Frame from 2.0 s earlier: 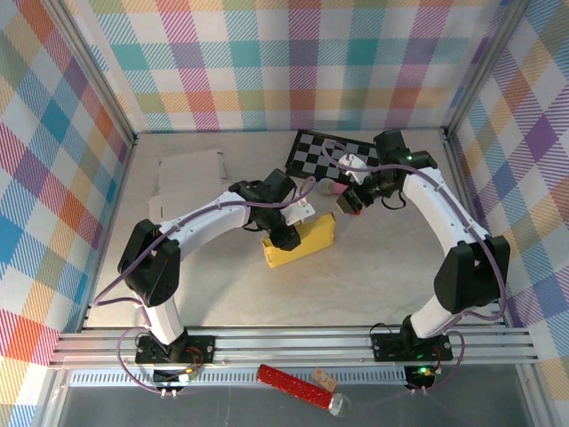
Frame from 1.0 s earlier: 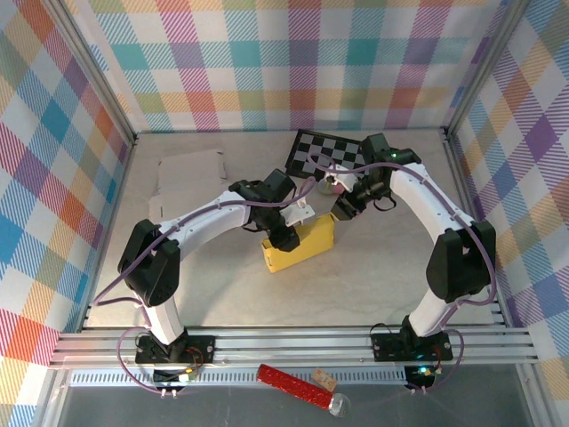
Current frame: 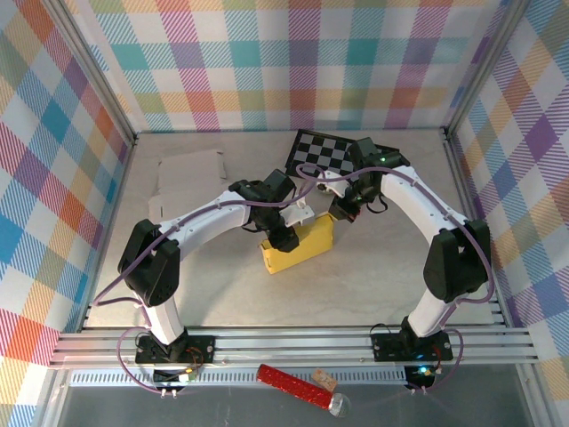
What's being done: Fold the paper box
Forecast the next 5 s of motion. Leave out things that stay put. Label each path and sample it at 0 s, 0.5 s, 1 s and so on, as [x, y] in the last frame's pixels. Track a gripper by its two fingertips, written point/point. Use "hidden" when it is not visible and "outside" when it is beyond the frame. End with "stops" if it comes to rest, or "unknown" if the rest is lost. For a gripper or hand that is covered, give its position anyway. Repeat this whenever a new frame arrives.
yellow paper box: [297, 244] [297, 243] [297, 241] [296, 241] [295, 240] [293, 241] [290, 241] [284, 240] stops
robot's left gripper: [289, 239]/[293, 246] [288, 238]/[292, 246] [289, 238]/[293, 244] [288, 237]/[292, 244] [286, 236]/[291, 244] [285, 235]/[290, 243] [280, 231]/[288, 242] [273, 227]/[285, 241] [270, 215]/[287, 230] [234, 210]/[250, 216] [227, 226]/[238, 231]
robot's right gripper: [331, 214]/[331, 214] [330, 214]/[331, 214] [332, 214]/[333, 212] [332, 214]/[333, 213] [328, 213]/[329, 213] [327, 214]/[327, 213] [326, 221]/[327, 221] [321, 223]/[322, 223] stops

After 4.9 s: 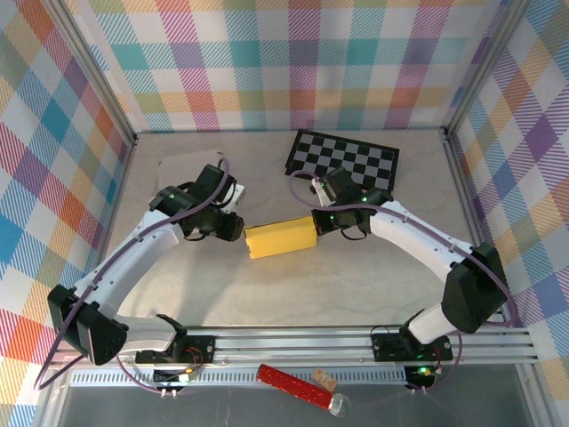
robot's left gripper: [225, 225]/[236, 229] [234, 231]/[242, 235] [238, 231]/[244, 234] [241, 230]/[242, 231] [242, 231]/[243, 231] [244, 233]/[244, 233] [245, 229]/[246, 229] stops

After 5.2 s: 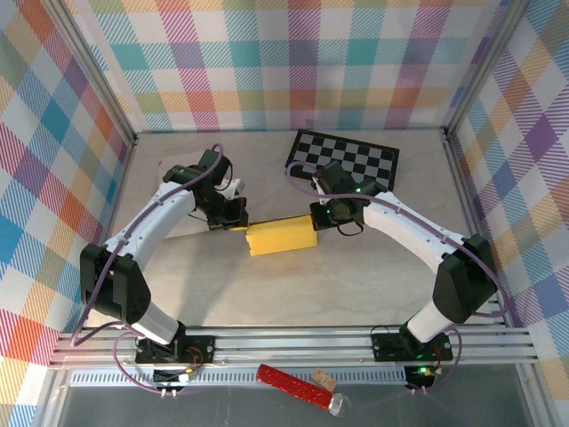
robot's left gripper: [246, 227]/[246, 227] [246, 229]/[246, 229] [243, 229]/[244, 229] [242, 231]/[242, 231] [242, 234]/[242, 234] [242, 235]/[242, 235] [242, 236]/[242, 236] [242, 236]/[242, 236] [240, 235]/[250, 233] [234, 230]/[245, 226] [235, 231]/[243, 228]
robot's right gripper: [317, 221]/[318, 220] [317, 221]/[318, 221] [316, 221]/[316, 221] [315, 220]/[316, 220] [314, 225]/[321, 223] [310, 222]/[328, 224] [314, 220]/[323, 241] [309, 222]/[314, 237] stops

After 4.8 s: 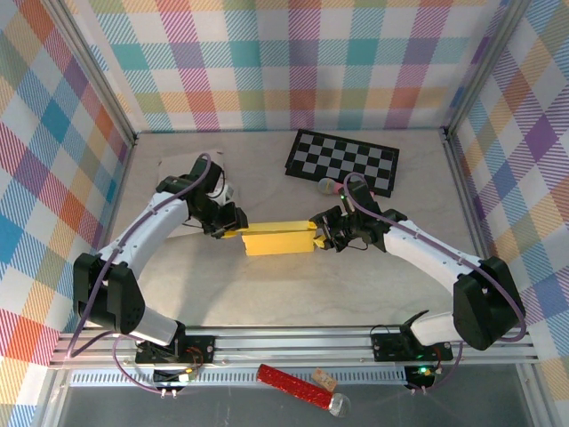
yellow paper box: [279, 238] [279, 238] [279, 239] [300, 247] [300, 250] [300, 250] [300, 246] [303, 245] [321, 247] [342, 248] [360, 246]
robot's left gripper: [236, 233]/[245, 229] [238, 232]/[243, 230] [240, 234]/[243, 233] [255, 263]/[258, 262] [260, 257]/[271, 251] [262, 255]/[273, 250] [265, 256]/[273, 253] [269, 256]/[276, 253] [285, 256]/[290, 253] [309, 256]/[314, 254] [328, 253]/[333, 251]
robot's right gripper: [310, 228]/[314, 239] [310, 228]/[315, 239] [312, 231]/[317, 242] [339, 262]/[347, 270] [332, 256]/[344, 269] [319, 258]/[330, 276] [321, 253]/[325, 264] [325, 254]/[327, 261] [344, 242]/[349, 260] [359, 251]/[364, 273] [369, 249]/[372, 269]

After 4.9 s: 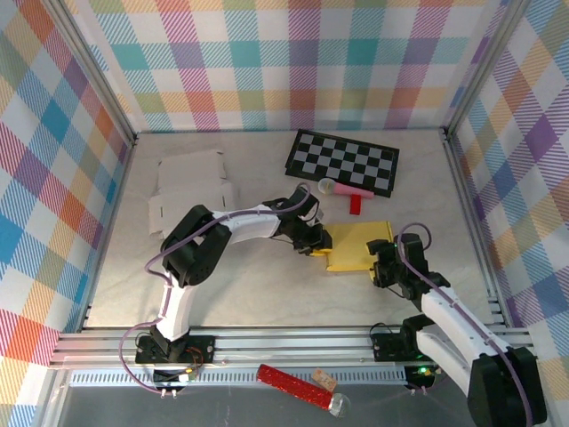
yellow paper box: [358, 246] [366, 242] [372, 242] stops
flat white cardboard box blank: [193, 193] [193, 193] [193, 193] [193, 193] [193, 193] [193, 193] [194, 188] [195, 185] [195, 184] [195, 183] [204, 178]
robot's left gripper: [325, 253]/[331, 251] [334, 252]/[340, 250] [338, 252]/[348, 248] [313, 239]/[327, 234] [200, 234]/[207, 218] [187, 247]/[189, 230] [188, 232]/[188, 224] [183, 211]/[183, 210] [184, 227]/[183, 214] [184, 221]/[183, 210] [183, 216]/[183, 216]
robot's right gripper: [368, 248]/[371, 268] [371, 247]/[373, 264] [379, 239]/[381, 260] [379, 227]/[385, 248] [325, 206]/[337, 223] [307, 198]/[319, 215] [306, 197]/[317, 213] [302, 200]/[310, 212] [291, 203]/[299, 216] stops

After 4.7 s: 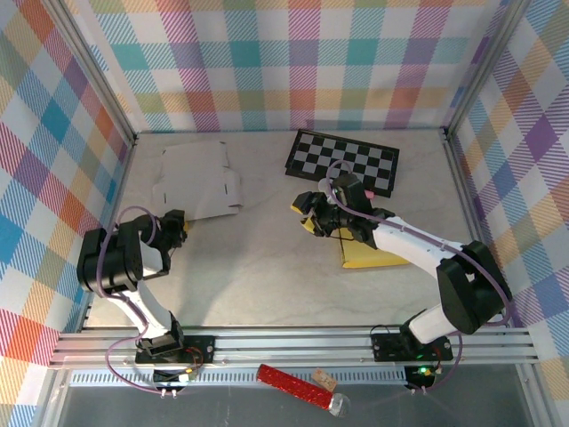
flat white cardboard box blank: [196, 182] [210, 176] [225, 169] [235, 169] [244, 171] [249, 173] [249, 175] [244, 179] [244, 181] [246, 187] [248, 189]
robot's left gripper: [184, 220]/[183, 213] [182, 216]/[182, 216] [203, 186]/[203, 186] [229, 187]/[229, 186] [236, 186]/[236, 185] [231, 202]/[236, 185] [197, 229]/[196, 206] [204, 218]/[197, 197] [202, 196]/[202, 196] [208, 202]/[208, 202] [206, 203]/[206, 203]
robot's right gripper: [292, 207]/[301, 221] [292, 206]/[301, 220] [279, 199]/[285, 213] [256, 181]/[259, 194] [258, 187]/[259, 198] [259, 192]/[259, 192] [260, 191]/[260, 191] [258, 195]/[258, 195] [261, 196]/[261, 196] [264, 194]/[265, 198] [265, 194]/[265, 201]

